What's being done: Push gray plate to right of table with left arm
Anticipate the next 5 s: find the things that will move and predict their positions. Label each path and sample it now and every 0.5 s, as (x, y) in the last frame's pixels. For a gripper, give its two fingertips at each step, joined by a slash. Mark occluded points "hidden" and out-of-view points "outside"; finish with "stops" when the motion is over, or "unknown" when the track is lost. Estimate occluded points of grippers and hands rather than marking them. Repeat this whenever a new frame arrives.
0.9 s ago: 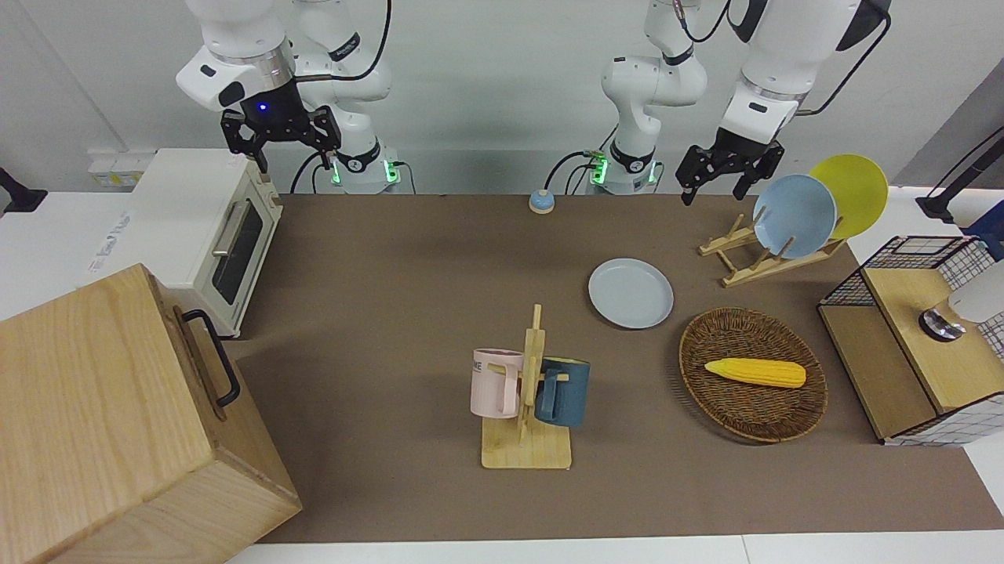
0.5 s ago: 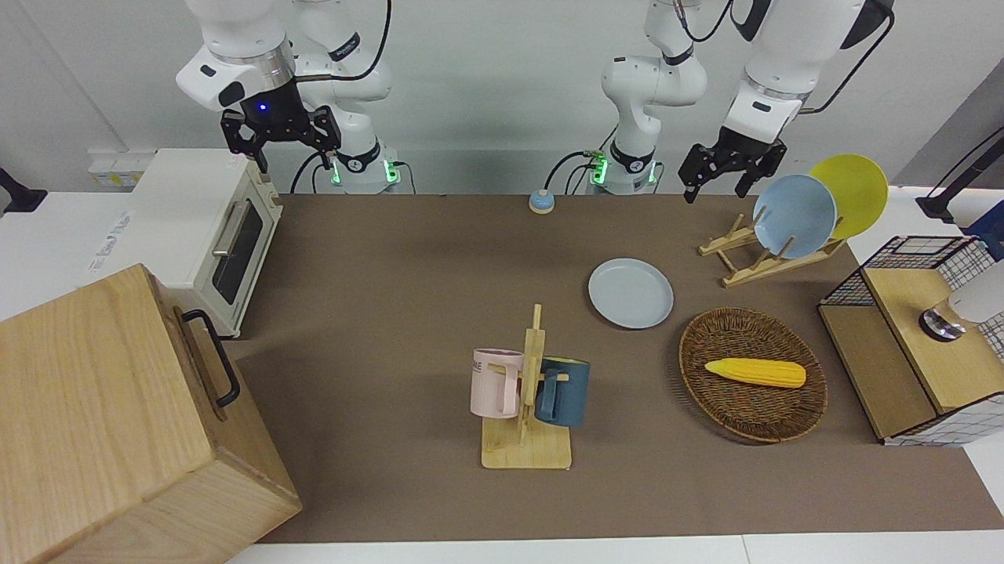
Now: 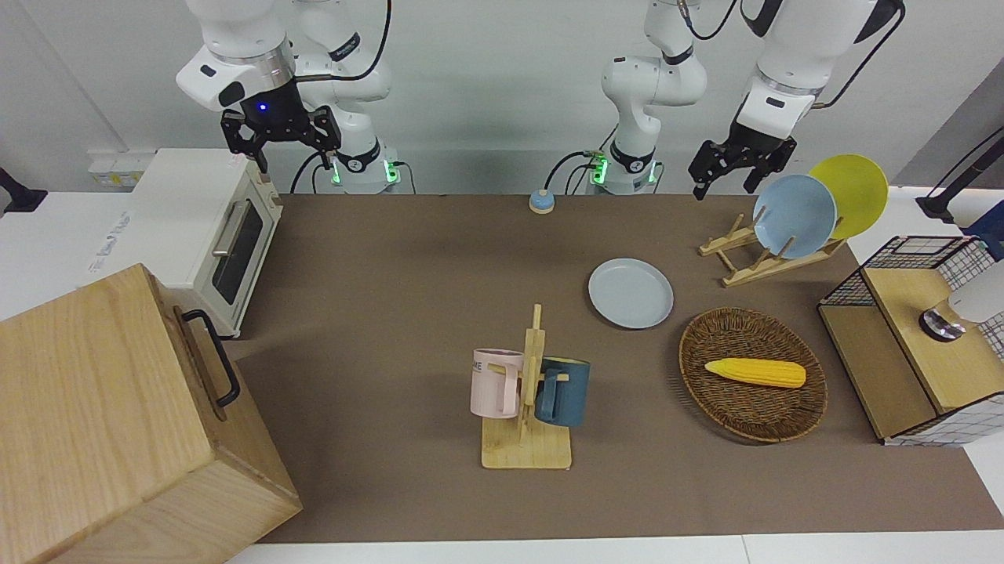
gray plate: (631, 293) (631, 293) (631, 293) (631, 293) (631, 293) (631, 293) (631, 293) (629, 293) (605, 289) (579, 285) (537, 279)
robot's left gripper: (699, 196)/(745, 189) (694, 210)/(739, 203) (687, 256)/(725, 247) (674, 266)/(708, 258) (663, 282)/(694, 274) (658, 284)/(685, 279) (651, 282)/(676, 280) (660, 283)/(663, 282) (661, 282)/(662, 282) (622, 279)/(623, 279) (570, 269)/(571, 268)

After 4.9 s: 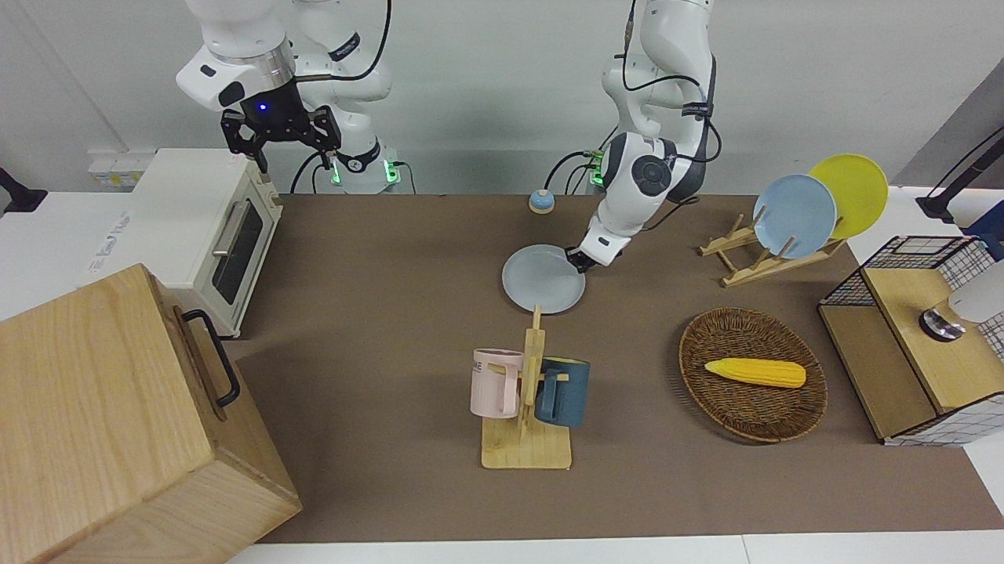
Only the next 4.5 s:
gray plate: (543, 279) (502, 276) (466, 274) (456, 273) (444, 273) stops
robot's left gripper: (576, 269)/(577, 269) (528, 262)/(529, 262) (502, 262)/(503, 262) (484, 257)/(484, 257) (471, 259)/(479, 258) (470, 262)/(504, 257) (558, 261)/(598, 260) (614, 231)/(658, 231) (663, 185)/(708, 183) (671, 181)/(717, 179)

